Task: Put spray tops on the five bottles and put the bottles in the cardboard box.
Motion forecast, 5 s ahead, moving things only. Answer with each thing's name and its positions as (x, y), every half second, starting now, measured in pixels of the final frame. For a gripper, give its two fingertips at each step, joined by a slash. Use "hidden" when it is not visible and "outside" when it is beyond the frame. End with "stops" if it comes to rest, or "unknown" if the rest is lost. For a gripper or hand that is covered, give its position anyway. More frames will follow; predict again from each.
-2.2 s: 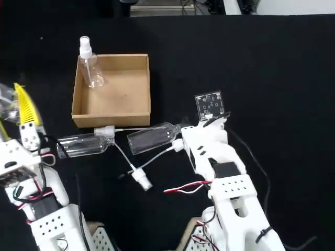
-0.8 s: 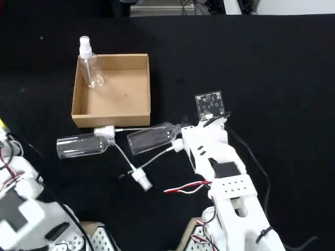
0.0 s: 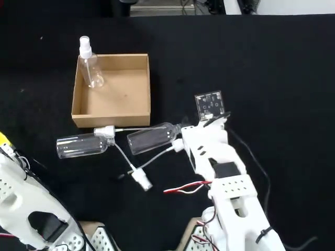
clear bottle with spray top: hidden hidden hidden hidden hidden hidden (19, 98) (79, 78) (123, 66) (130, 64) (123, 68)
left gripper: outside outside outside outside outside outside (4, 88)/(33, 77) (67, 67)/(98, 65) (113, 55)/(143, 59) (120, 52)/(150, 55) (113, 55)/(142, 58)
right gripper: (186, 116)/(191, 116) (186, 116)/(191, 116) (186, 116)/(191, 116) (186, 116)/(191, 116) (186, 116)/(191, 116) (186, 116)/(191, 116) (188, 116)/(193, 115) (191, 115)/(195, 115) (203, 110)/(208, 110) stops

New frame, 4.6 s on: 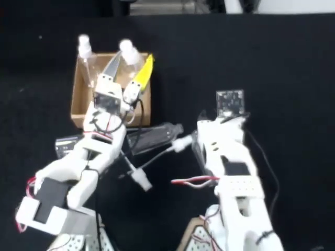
clear bottle with spray top: (131, 64) (121, 68) (117, 81) (96, 84) (80, 84) (81, 85) (82, 85) (83, 87) (84, 90) (84, 93) (83, 92)
left gripper: (121, 51)/(151, 54) (111, 55)/(140, 59) (107, 67)/(133, 71) (86, 74)/(111, 75) (71, 75)/(96, 73) (72, 75)/(96, 73) (72, 74)/(96, 74) (73, 76)/(97, 76) (74, 79)/(100, 79) (73, 81)/(106, 83) (72, 82)/(105, 83)

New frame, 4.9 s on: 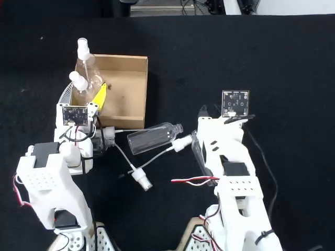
left gripper: (72, 82)/(105, 83) (71, 83)/(104, 84) (69, 85)/(102, 86) (66, 91)/(99, 92) (63, 97)/(96, 97) (22, 106)/(51, 101) (25, 90)/(51, 84) (37, 85)/(61, 81) (50, 87)/(73, 86) (53, 92)/(77, 91) (52, 94)/(75, 94)

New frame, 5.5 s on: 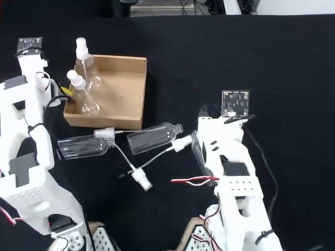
clear bottle with spray top: (83, 94) (82, 94) (74, 94) (74, 95) (73, 96) (73, 98) stops
clear bottle with spray top: (87, 65) (86, 65) (79, 67) (77, 66) (74, 68) (72, 69) (71, 70) stops
cardboard box: (107, 92) (106, 92) (98, 93) (97, 94) (96, 94) (95, 95) stops
left gripper: (51, 96)/(74, 95) (50, 98)/(72, 98) (55, 97)/(64, 97) (57, 99)/(63, 98) (57, 101)/(63, 101) (56, 104)/(62, 103) (55, 106)/(62, 105) (50, 109)/(61, 107) (46, 111)/(61, 109) (41, 109)/(50, 107) (75, 108)/(84, 108)
right gripper: (204, 105)/(209, 105) (204, 105)/(209, 105) (204, 105)/(209, 105) (204, 105)/(209, 105) (195, 105)/(200, 104) (184, 104)/(190, 103) (175, 104)/(181, 103) (175, 104)/(181, 103) (175, 105)/(181, 104) (184, 104)/(189, 103) (187, 103)/(193, 103)

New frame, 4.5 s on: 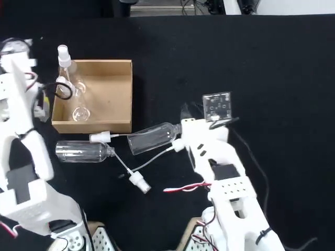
clear bottle with spray top: (73, 99) (73, 99) (73, 99) (72, 99) (70, 99) (71, 99) (67, 98) (63, 97) stops
left gripper: (41, 109)/(49, 107) (77, 108)/(86, 108) (99, 108)/(108, 109) (97, 108)/(106, 108) (94, 110)/(103, 110) (96, 113)/(105, 113) (93, 113)/(102, 113) (89, 111)/(98, 111) (90, 109)/(99, 109) (91, 105)/(100, 105) (93, 96)/(102, 96)

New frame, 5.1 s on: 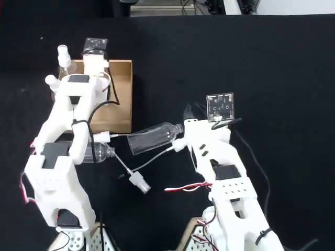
left gripper: (93, 94)/(102, 94) (95, 91)/(104, 91) (92, 89)/(101, 89) (90, 89)/(99, 89) (91, 88)/(100, 88) (92, 85)/(100, 84) (93, 81)/(101, 79) (85, 99)/(95, 95) (63, 144)/(74, 139) (65, 156)/(83, 177) (79, 142)/(96, 168)

